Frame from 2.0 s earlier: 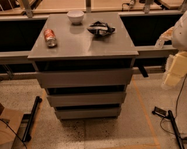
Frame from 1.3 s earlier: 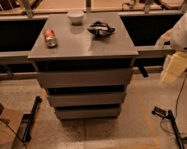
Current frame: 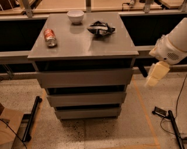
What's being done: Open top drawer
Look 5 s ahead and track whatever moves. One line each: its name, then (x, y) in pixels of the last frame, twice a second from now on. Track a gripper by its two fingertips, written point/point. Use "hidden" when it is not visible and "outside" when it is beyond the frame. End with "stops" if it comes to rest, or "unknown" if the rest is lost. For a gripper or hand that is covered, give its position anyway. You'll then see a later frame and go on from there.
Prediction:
grey top drawer: (84, 73) (84, 73) (84, 73) (84, 73) (84, 73) (84, 73) (84, 73) (84, 73) (84, 74) (84, 76) (84, 77)
robot gripper: (147, 86)/(150, 54) (131, 89)/(134, 62) (123, 88)/(127, 62) (119, 87)/(123, 61) (114, 89)/(120, 63) (111, 88)/(117, 62) (107, 86)/(113, 63) (105, 84)/(111, 66) (105, 83)/(109, 69) (105, 82)/(108, 72) (105, 81)/(106, 75)

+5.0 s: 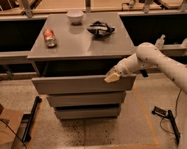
robot gripper: (105, 81)/(106, 75) (105, 81)/(106, 75) (105, 81)/(106, 75) (105, 81)/(106, 75) (105, 81)/(106, 75) (105, 86)/(108, 72) (108, 95)/(114, 70) (108, 95)/(114, 70) (108, 95)/(114, 71) (107, 93)/(113, 73) (108, 90)/(111, 78)

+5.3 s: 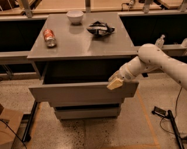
grey top drawer: (84, 81) (84, 83) (84, 84) (84, 84) (84, 84) (84, 84) (84, 84) (84, 84) (84, 86) (84, 88) (84, 95)
robot gripper: (108, 88)/(109, 81) (108, 90)/(108, 83) (108, 91)/(107, 84) (108, 91)/(107, 84) (108, 91)/(107, 84) (108, 91)/(107, 84) (108, 95)/(108, 81) (109, 101)/(110, 81) (113, 106)/(113, 85) (117, 112)/(116, 89) (118, 114)/(117, 94)

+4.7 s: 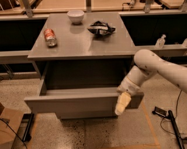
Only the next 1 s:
grey top drawer: (84, 88) (84, 95) (84, 97)
robot gripper: (118, 113)/(117, 91) (122, 116)/(122, 95) (134, 124)/(136, 96)

